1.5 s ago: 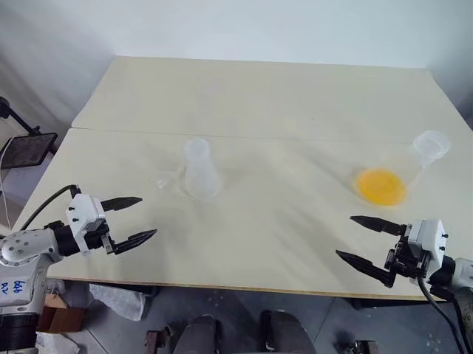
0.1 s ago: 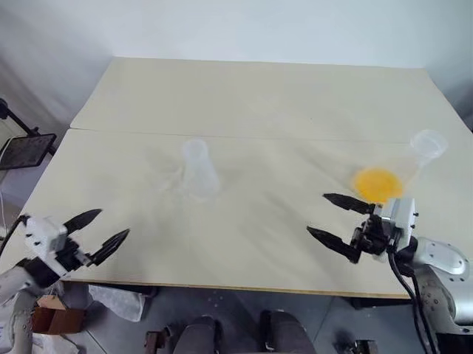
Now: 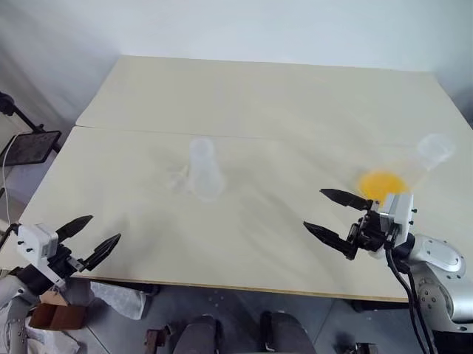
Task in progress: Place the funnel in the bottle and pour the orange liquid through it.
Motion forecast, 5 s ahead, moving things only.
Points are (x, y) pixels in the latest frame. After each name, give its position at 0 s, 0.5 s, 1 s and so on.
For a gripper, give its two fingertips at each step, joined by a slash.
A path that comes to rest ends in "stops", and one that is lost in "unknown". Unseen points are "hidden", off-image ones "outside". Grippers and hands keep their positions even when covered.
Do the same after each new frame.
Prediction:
small translucent plastic bottle: (205, 170) (204, 170) (202, 170) (206, 174) (248, 181) (284, 183) (290, 181) (291, 186) stops
clear funnel: (177, 179) (175, 179) (173, 178) (175, 178) hidden (180, 178) (182, 178) (182, 178) hidden (205, 164) (208, 150)
large clear conical flask: (404, 173) (402, 173) (401, 172) (401, 172) (412, 177) (406, 174) stops
left gripper: (93, 216)/(121, 235) (146, 183)/(168, 204) (198, 150)/(215, 173) (206, 145)/(219, 160) (254, 152)/(262, 173) (296, 155)/(303, 177) (303, 153)/(310, 175) (299, 156)/(304, 182) (251, 155)/(258, 186) (156, 175)/(175, 200) (108, 195)/(135, 211)
right gripper: (319, 190)/(303, 222) (320, 191)/(302, 222) (321, 192)/(301, 221) (321, 192)/(299, 221) (356, 201)/(327, 226) (380, 214)/(346, 236) (382, 211)/(346, 233) (378, 207)/(342, 229) (365, 199)/(333, 225) (337, 190)/(312, 219) (322, 186)/(300, 217)

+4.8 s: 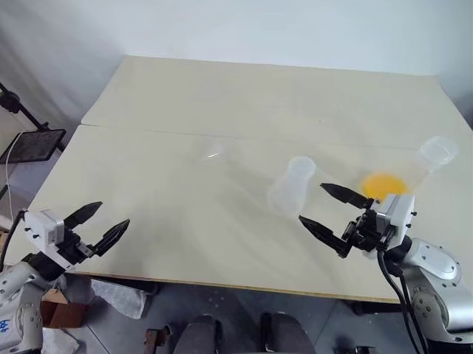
clear funnel: (214, 151) (200, 148) (187, 145) (176, 142) (176, 142) (171, 150) (165, 161) (166, 174) (167, 186) (170, 197) (175, 200)
left gripper: (103, 202)/(130, 219) (116, 183)/(143, 199) (130, 165)/(155, 179) (143, 146)/(168, 159) (158, 131)/(180, 142) (170, 145)/(188, 155) (166, 153)/(182, 161) (158, 163)/(172, 177) (150, 173)/(162, 193) (150, 183)/(161, 205) (163, 184)/(176, 207)
right gripper: (320, 184)/(299, 216) (325, 188)/(302, 218) (329, 192)/(305, 220) (333, 194)/(308, 222) (333, 192)/(307, 219) (337, 200)/(310, 226) (338, 195)/(310, 221) (337, 196)/(309, 222) (336, 197)/(309, 222) (334, 198)/(308, 225) (329, 209)/(309, 243)

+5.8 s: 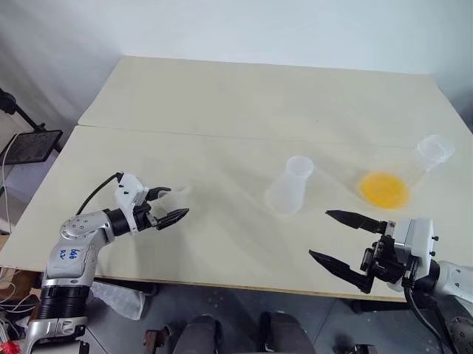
clear funnel: (173, 199) (172, 200) (176, 202) (179, 203) (172, 201) (185, 190) (220, 174) (251, 164) (282, 155) (292, 157) (292, 160)
large clear conical flask: (404, 174) (404, 174) (404, 174) (404, 174) (404, 174) (412, 179) stops
left gripper: (171, 190)/(189, 209) (161, 190)/(176, 212) (161, 193)/(175, 216) (170, 189)/(184, 206) (173, 195)/(181, 203) (180, 183)/(183, 188) (214, 166)/(217, 170) (247, 160)/(250, 164) (281, 155)/(283, 158) (291, 156)/(294, 159) (291, 159)/(293, 162)
right gripper: (325, 212)/(309, 250) (323, 210)/(305, 246) (320, 208)/(303, 243) (321, 207)/(303, 241) (323, 207)/(303, 241) (330, 211)/(310, 244) (346, 212)/(320, 243) (357, 212)/(326, 240) (369, 212)/(332, 238) (365, 212)/(328, 238) (361, 212)/(323, 237)

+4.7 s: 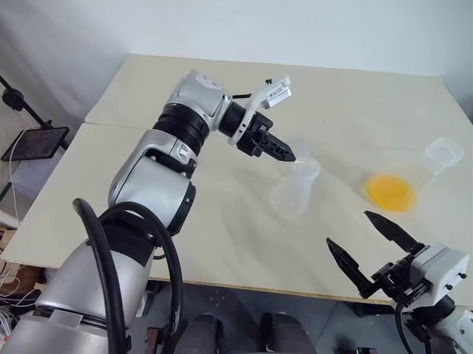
clear funnel: (294, 157) (290, 161) (300, 165) (306, 165) (308, 163) (308, 161) (308, 161) (304, 160) stops
left gripper: (293, 156)/(296, 159) (289, 160)/(291, 163) (301, 154)/(304, 157) (301, 148)/(303, 153) (268, 151)/(270, 156) (247, 156)/(247, 161) (226, 170)/(227, 183) (214, 167)/(220, 198) (215, 162)/(223, 198) (217, 161)/(225, 197) (219, 160)/(227, 196)
right gripper: (364, 212)/(326, 237) (358, 212)/(321, 237) (355, 211)/(318, 236) (354, 211)/(318, 236) (355, 210)/(319, 237) (358, 209)/(322, 236) (414, 223)/(369, 243) (460, 229)/(409, 241) (466, 185)/(419, 188) (458, 164)/(411, 166) (449, 153)/(400, 155)

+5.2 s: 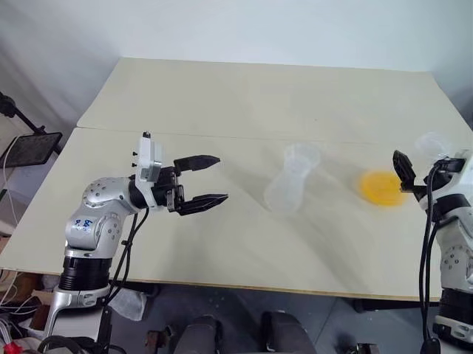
large clear conical flask: (403, 173) (402, 171) (395, 167) (336, 148) (340, 145) (346, 135) (353, 125) (359, 114) (362, 111) (366, 106) (368, 105)
left gripper: (220, 160)/(228, 196) (222, 161)/(230, 198) (221, 162)/(229, 198) (223, 163)/(232, 198) (225, 161)/(234, 198) (226, 162)/(235, 197) (227, 162)/(237, 197) (228, 161)/(239, 196) stops
right gripper: (446, 149)/(395, 150) (442, 145)/(404, 145) (433, 139)/(394, 140) (353, 119)/(317, 138) (347, 114)/(316, 138) (335, 112)/(316, 141) (329, 110)/(316, 145) (324, 111)/(317, 148) (324, 111)/(318, 148) (325, 109)/(321, 146) (326, 110)/(323, 147)

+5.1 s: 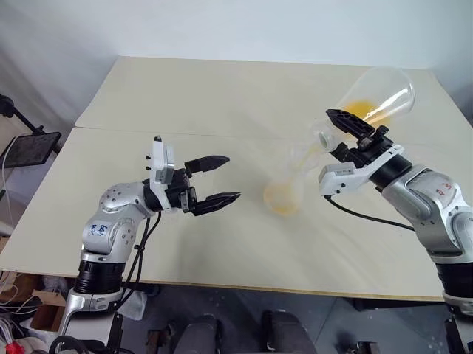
large clear conical flask: (368, 105) (368, 104) (370, 103) (373, 101) (374, 98) (373, 95) (371, 96) (374, 93) (375, 92) (371, 93) (370, 92)

